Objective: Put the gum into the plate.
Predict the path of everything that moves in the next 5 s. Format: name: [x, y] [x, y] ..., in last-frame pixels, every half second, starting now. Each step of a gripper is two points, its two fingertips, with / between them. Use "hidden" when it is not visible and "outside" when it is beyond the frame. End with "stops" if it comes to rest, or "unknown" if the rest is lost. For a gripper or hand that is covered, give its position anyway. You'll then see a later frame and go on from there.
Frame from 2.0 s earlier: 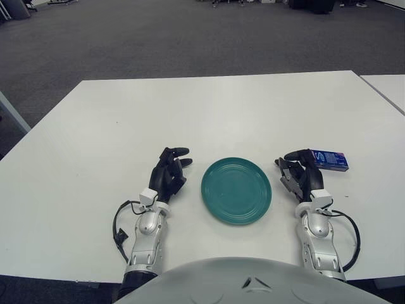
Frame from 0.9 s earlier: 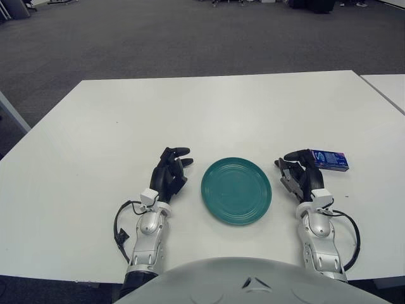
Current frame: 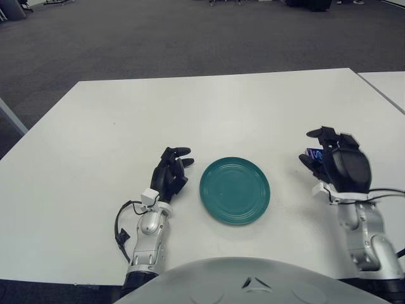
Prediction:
blue gum pack: [328, 160] [328, 160] [328, 160] [328, 160] [328, 160] [329, 158] [331, 156] [331, 155] [331, 145] [313, 142] [283, 149]
right robot hand: [299, 156]/[307, 134] [305, 162]/[308, 128] [313, 168]/[315, 135] [308, 174]/[308, 143] [308, 174]/[306, 145] [310, 169]/[308, 144] [310, 165]/[311, 143] [309, 165]/[310, 143] [309, 156]/[308, 131] [292, 155]/[288, 129] [265, 164]/[257, 138]

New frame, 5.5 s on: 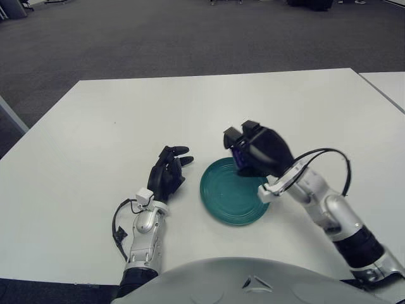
blue gum pack: [254, 156] [242, 179] [240, 191] stops
left robot hand: [177, 158]/[189, 149] [177, 157]/[189, 149] [177, 156]/[188, 149] [176, 157]/[187, 147] [177, 158]/[187, 145] [180, 160]/[189, 146] [180, 162]/[189, 147] [178, 164]/[188, 149] [176, 166]/[186, 152] stops
right robot hand: [237, 173]/[226, 147] [229, 195]/[214, 171] [229, 207]/[211, 181] [224, 200]/[210, 162] [222, 176]/[219, 131] [248, 151]/[250, 117] [287, 151]/[286, 128] [303, 160]/[300, 143] [297, 161]/[294, 145] [293, 160]/[291, 145] [292, 160]/[291, 145]

